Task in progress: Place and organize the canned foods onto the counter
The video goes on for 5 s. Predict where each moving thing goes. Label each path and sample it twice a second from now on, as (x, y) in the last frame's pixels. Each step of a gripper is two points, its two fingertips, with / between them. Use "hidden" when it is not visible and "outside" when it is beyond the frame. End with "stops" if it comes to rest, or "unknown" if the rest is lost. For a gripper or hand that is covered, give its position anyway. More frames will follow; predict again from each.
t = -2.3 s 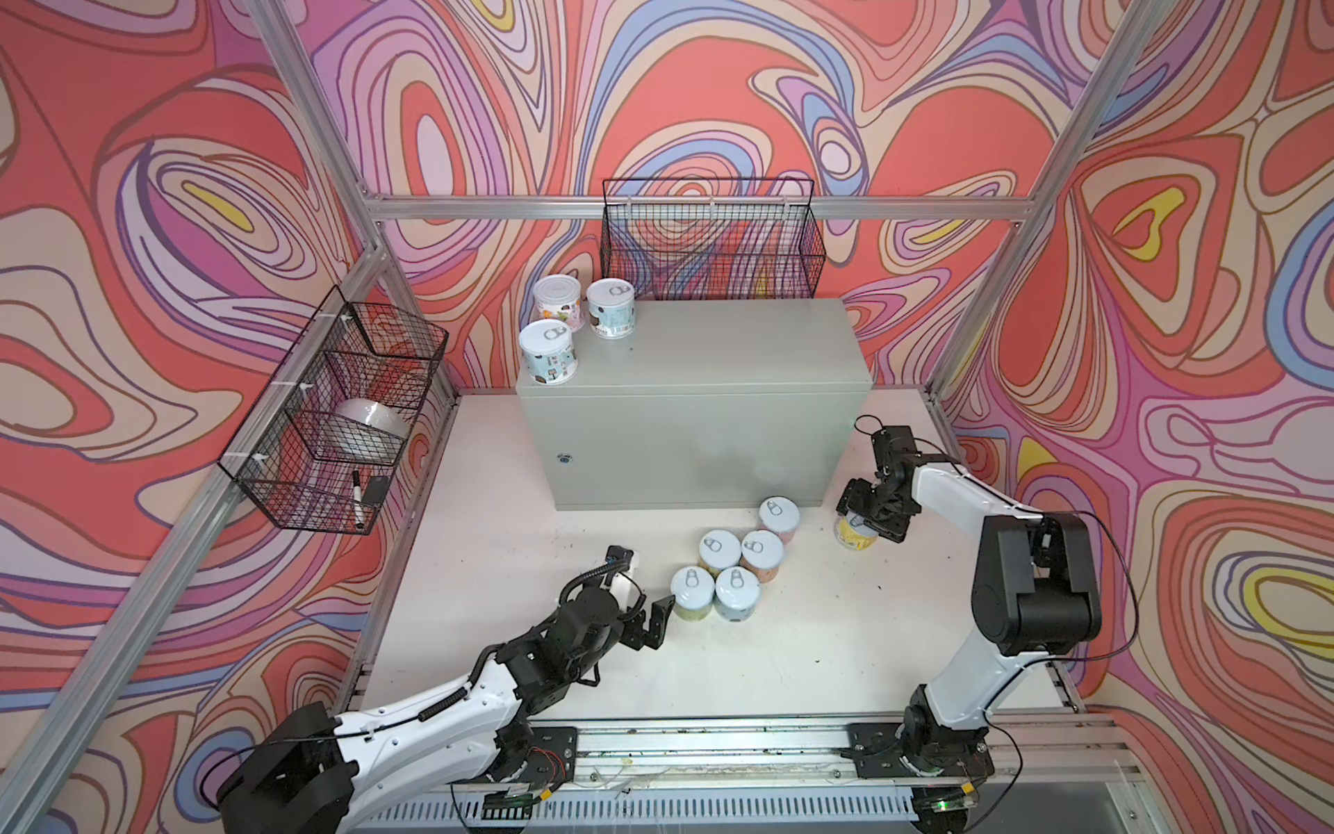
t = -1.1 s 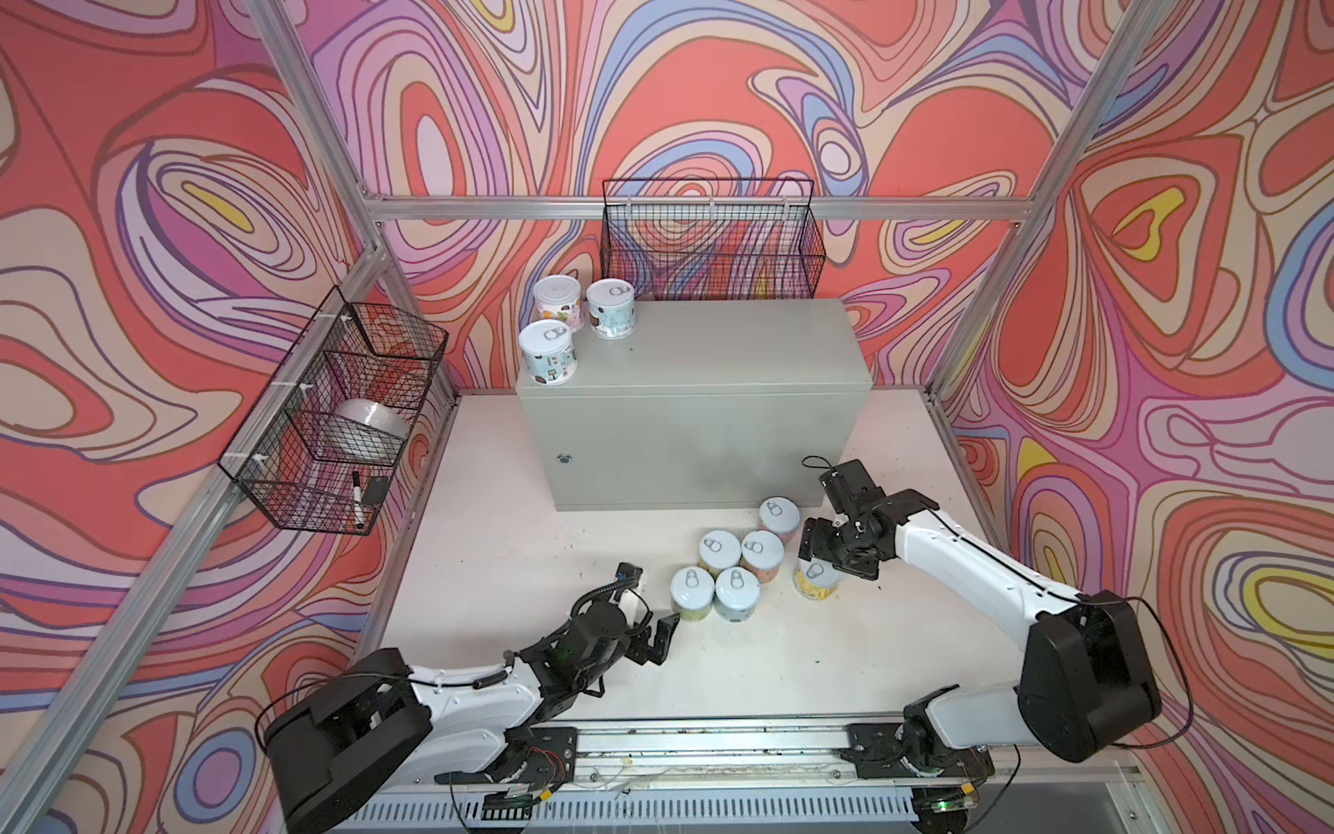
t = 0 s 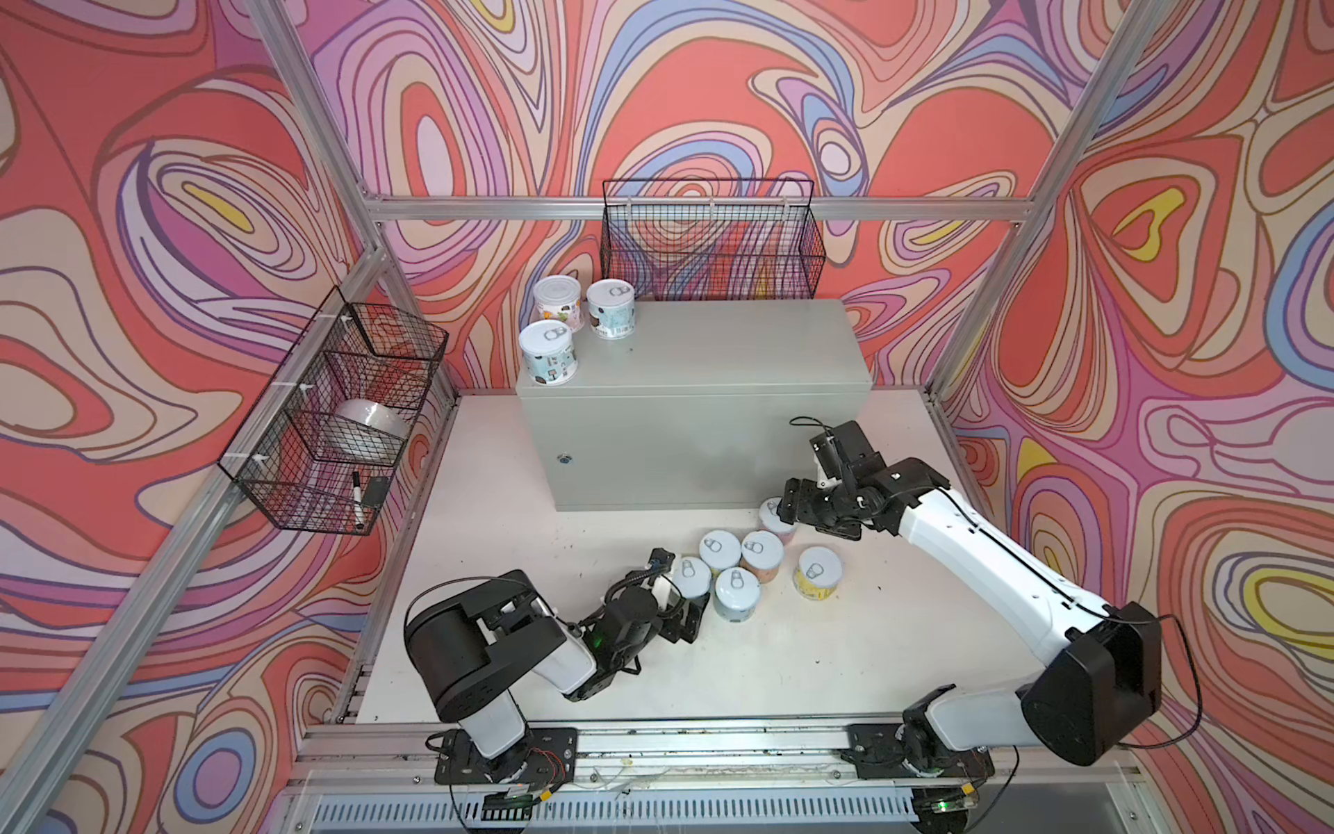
lime green can: (690, 586) (688, 582) (675, 578) (665, 578) (661, 514) (662, 440) (657, 380) (655, 345) stops
robot's left gripper: (664, 572)/(708, 596) (669, 555)/(715, 573) (662, 553)/(698, 565) (651, 556)/(688, 571) (645, 493)/(690, 509) (639, 418)/(688, 435) (628, 347)/(677, 359) (642, 338)/(686, 347) (647, 331)/(690, 339) (642, 323)/(696, 333) (634, 306)/(693, 317)
robot's right gripper: (779, 510)/(821, 521) (776, 511)/(817, 522) (778, 517)/(820, 527) (777, 516)/(818, 526) (774, 498)/(814, 509) (771, 467)/(810, 479) (763, 442)/(802, 454) (760, 427)/(798, 440) (762, 382)/(801, 396) (746, 365)/(784, 379) (740, 355)/(776, 368)

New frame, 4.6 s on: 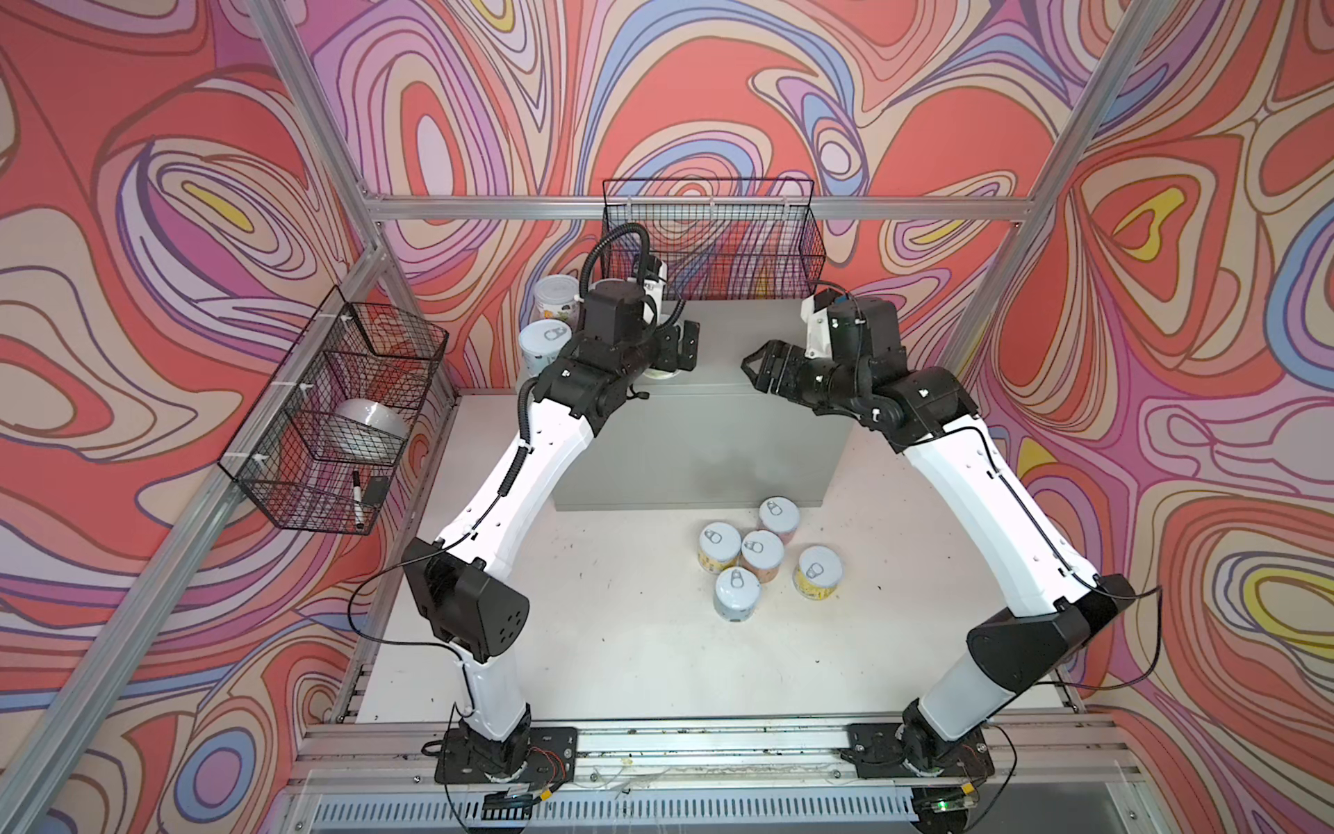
lime green can: (659, 346) (659, 346) (659, 346) (659, 346) (648, 348) (632, 351) (617, 352) stops
robot's left gripper: (640, 317)/(698, 327) (624, 295)/(686, 306) (566, 314)/(638, 322) (522, 361)/(596, 366) (529, 386)/(598, 388) (545, 412)/(609, 414) (550, 414)/(612, 416) (555, 411)/(617, 411) (566, 409)/(624, 405) (567, 399)/(625, 393) (537, 410)/(598, 399)
robot's right gripper: (744, 364)/(783, 377) (735, 346)/(770, 359) (703, 328)/(730, 344) (680, 316)/(695, 334) (662, 310)/(674, 333) (646, 307)/(652, 337) (641, 304)/(641, 335) (656, 303)/(656, 339) (656, 309)/(661, 342) (635, 309)/(640, 339) (631, 308)/(636, 338)

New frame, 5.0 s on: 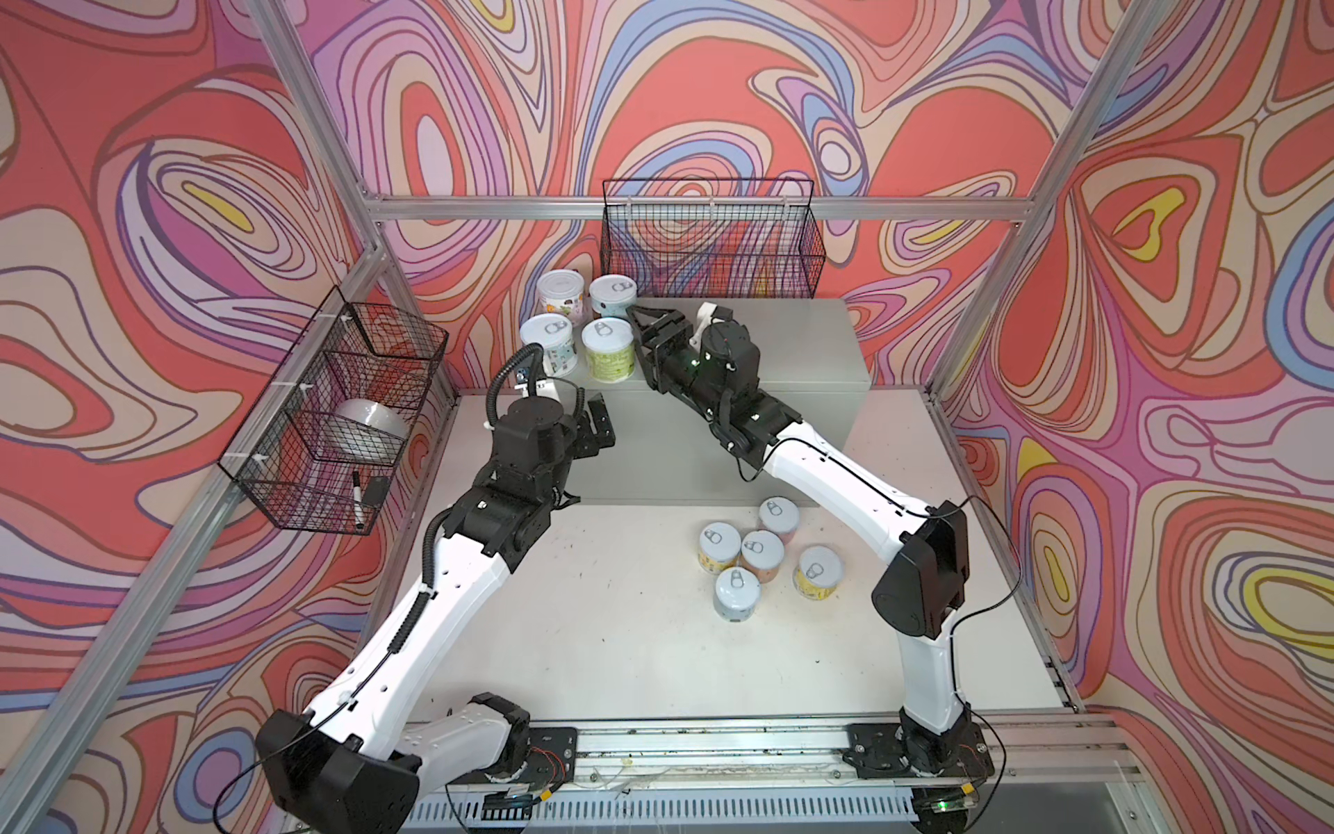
robot's left gripper: (539, 408)/(600, 397) (497, 465)/(562, 454) (501, 479)/(566, 472) (500, 479)/(565, 473) (499, 481)/(564, 474) (501, 479)/(566, 474) (492, 461)/(557, 451) (500, 409)/(560, 395) (492, 380)/(550, 363) (509, 367)/(564, 352) (502, 373)/(563, 359)
robot's right gripper: (631, 308)/(636, 338) (665, 301)/(679, 330) (659, 341)/(680, 357) (609, 381)/(632, 391) (595, 362)/(616, 374) (579, 350)/(598, 363) (586, 344)/(603, 358) (616, 330)/(631, 343) (620, 332)/(636, 343) (621, 335)/(638, 345) (624, 341)/(644, 351)

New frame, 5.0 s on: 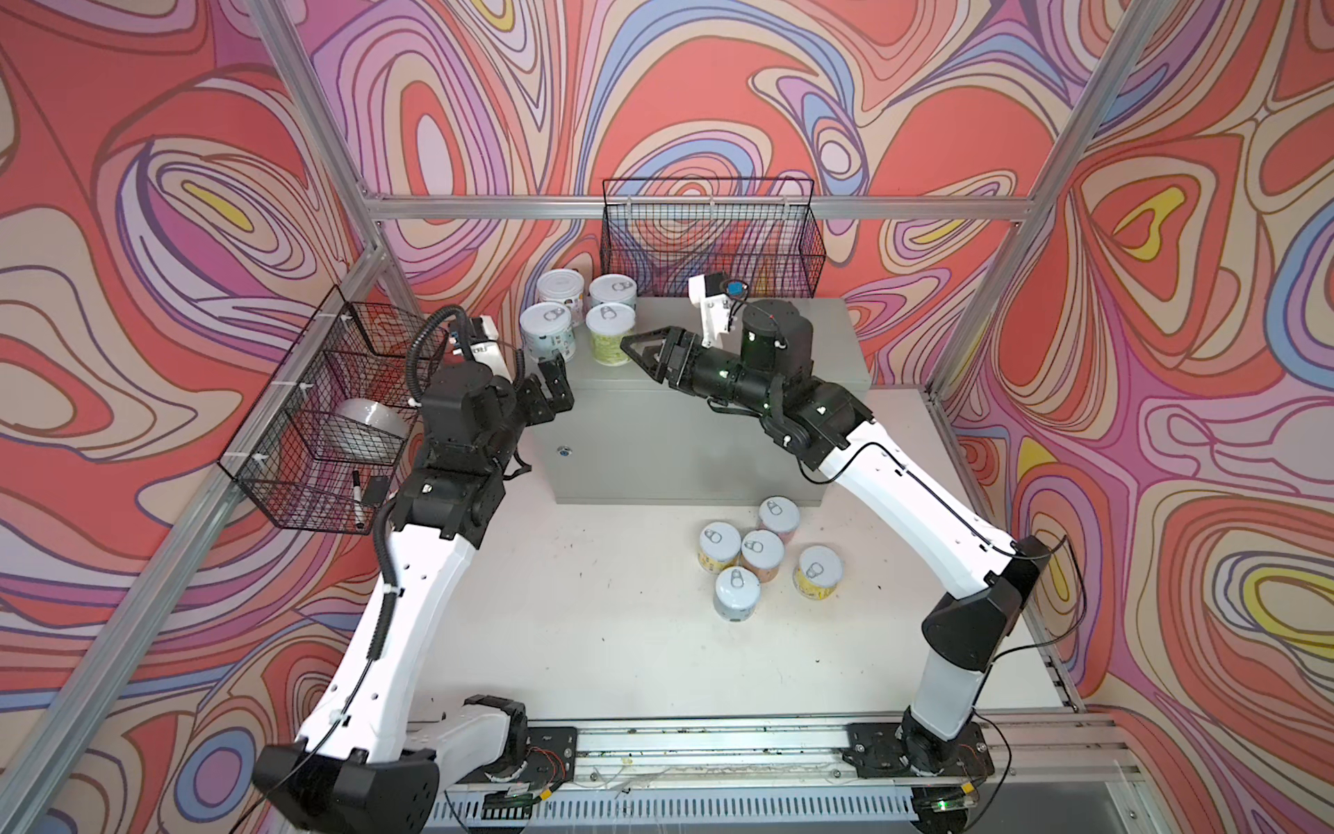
light blue can: (736, 594) (736, 594) (736, 594) (740, 594) (748, 594) (743, 590) (735, 588) (727, 588) (725, 588) (734, 540) (746, 417)
robot's left gripper: (502, 373)/(563, 359) (602, 487)/(662, 499) (662, 581)/(712, 612) (719, 589)/(765, 625) (728, 573)/(778, 598) (720, 567)/(767, 585) (722, 567)/(759, 580) (714, 567)/(752, 581) (715, 565)/(753, 590) (718, 508)/(760, 534) (717, 392)/(765, 409)
robot's right gripper: (624, 341)/(644, 351) (738, 378)/(774, 385) (771, 439)/(809, 445) (790, 441)/(829, 448) (790, 444)/(830, 449) (791, 445)/(830, 450) (790, 449)/(829, 453) (790, 450)/(829, 454) (796, 451)/(836, 456) (810, 464)/(850, 468) (824, 442)/(864, 448)

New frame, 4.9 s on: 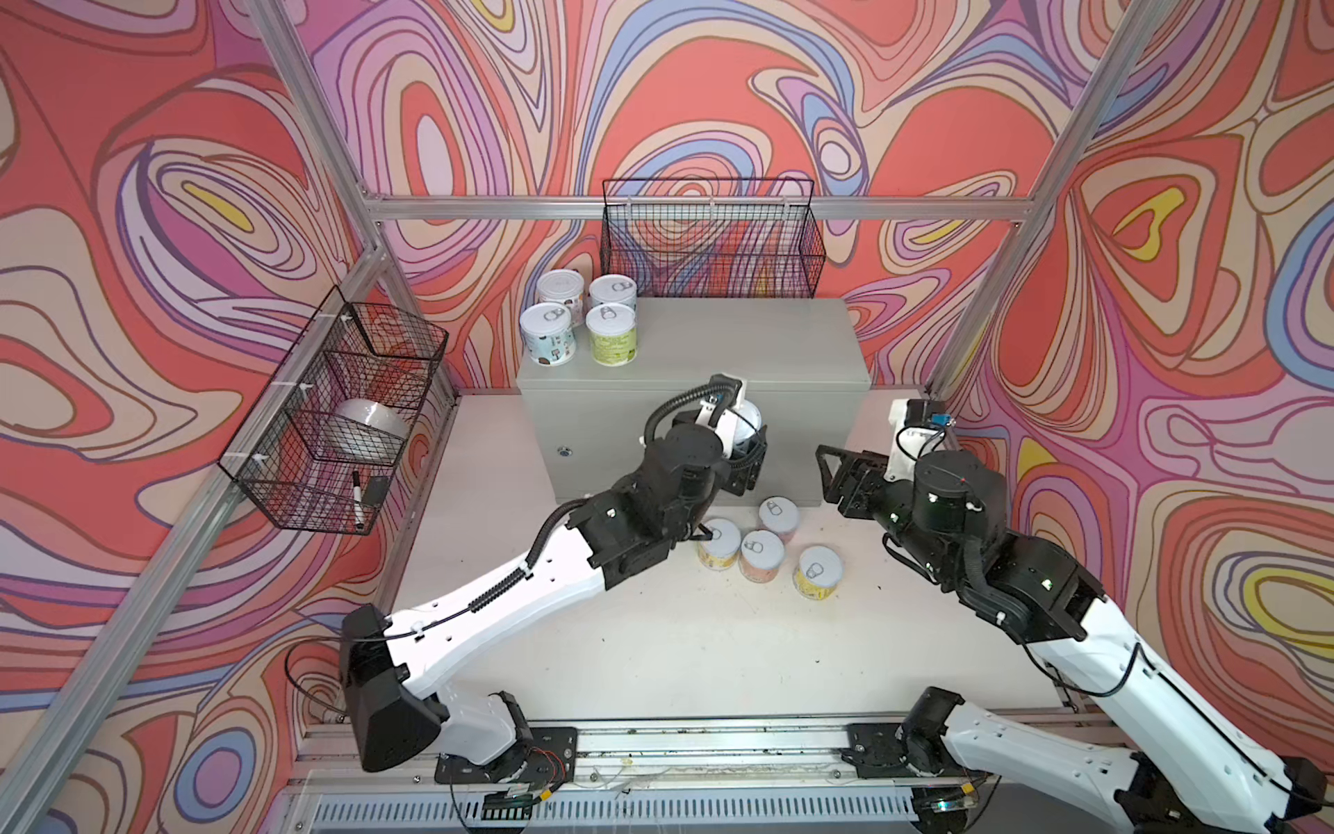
light blue can: (740, 434) (769, 350) (743, 335) (736, 334) (736, 338) (730, 340) (730, 340) (725, 340) (703, 340) (684, 340) (682, 340)
robot's left gripper: (715, 410)/(764, 429) (740, 340)/(787, 351) (711, 325)/(756, 331) (712, 325)/(756, 331) (703, 331)/(762, 340) (694, 322)/(755, 332) (676, 320)/(742, 329) (575, 324)/(654, 325) (547, 376)/(624, 375) (588, 394)/(657, 396) (555, 399)/(622, 393)
robot's right gripper: (819, 449)/(859, 455) (825, 419)/(866, 424) (835, 393)/(878, 398) (817, 377)/(861, 383) (819, 366)/(861, 374) (811, 352)/(851, 361) (796, 334)/(836, 342) (768, 336)/(806, 340) (748, 337)/(784, 340) (706, 315)/(737, 323) (727, 342)/(759, 347)

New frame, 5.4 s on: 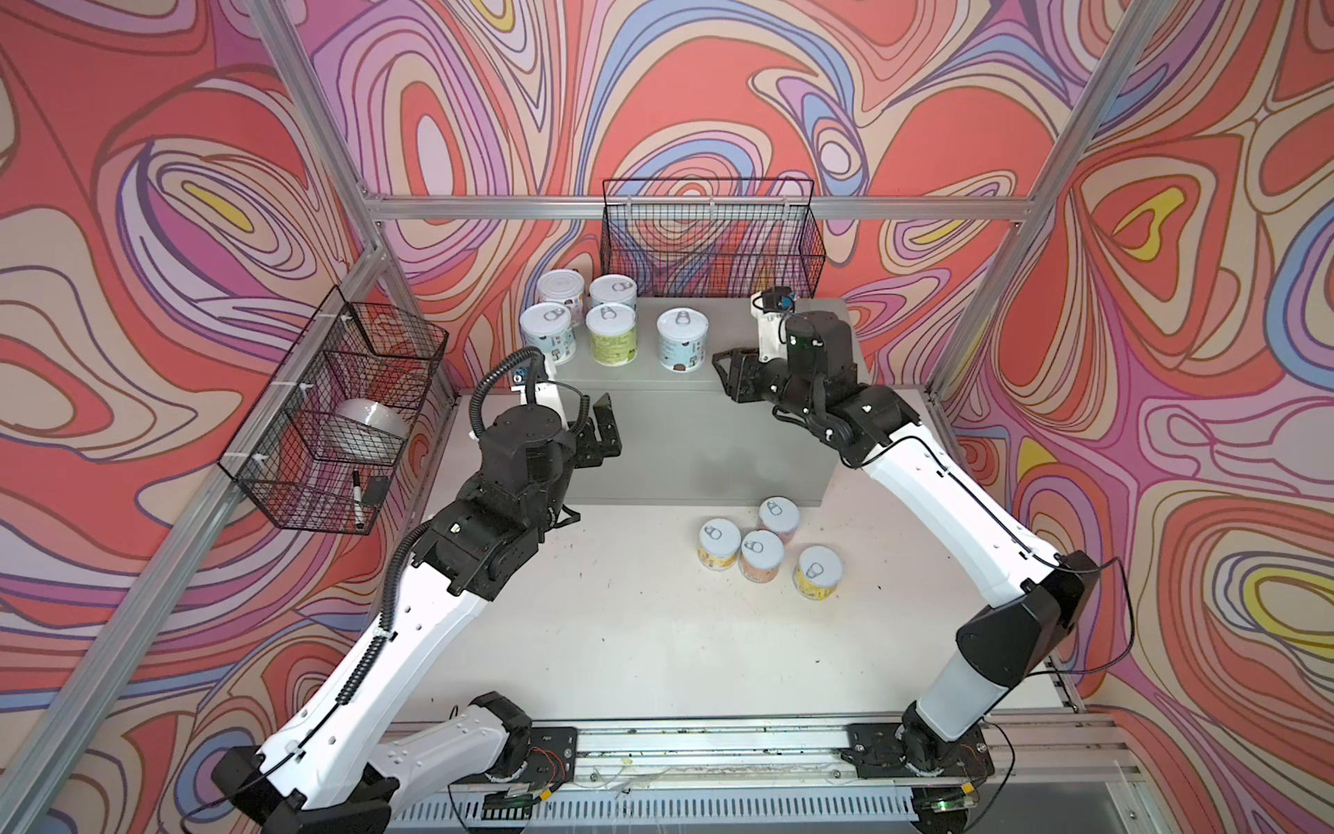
light blue can: (682, 340) (682, 340) (663, 327) (662, 319) (661, 310) stops
robot's left gripper: (540, 404)/(608, 398) (530, 412)/(598, 404) (526, 418)/(594, 410) (524, 422)/(591, 414) (522, 425)/(588, 417) (530, 430)/(594, 422) (554, 455)/(613, 451) (622, 517)/(675, 533) (665, 551)/(712, 582) (689, 533)/(737, 557) (693, 522)/(742, 542)
robot's right gripper: (714, 359)/(737, 357) (677, 366)/(702, 362) (661, 347)/(686, 343) (656, 332)/(685, 332) (656, 319)/(685, 321) (654, 315)/(683, 318) (663, 321)/(696, 323) (722, 353)/(764, 351) (752, 478)/(795, 476) (765, 469)/(808, 470) (765, 470)/(808, 470)

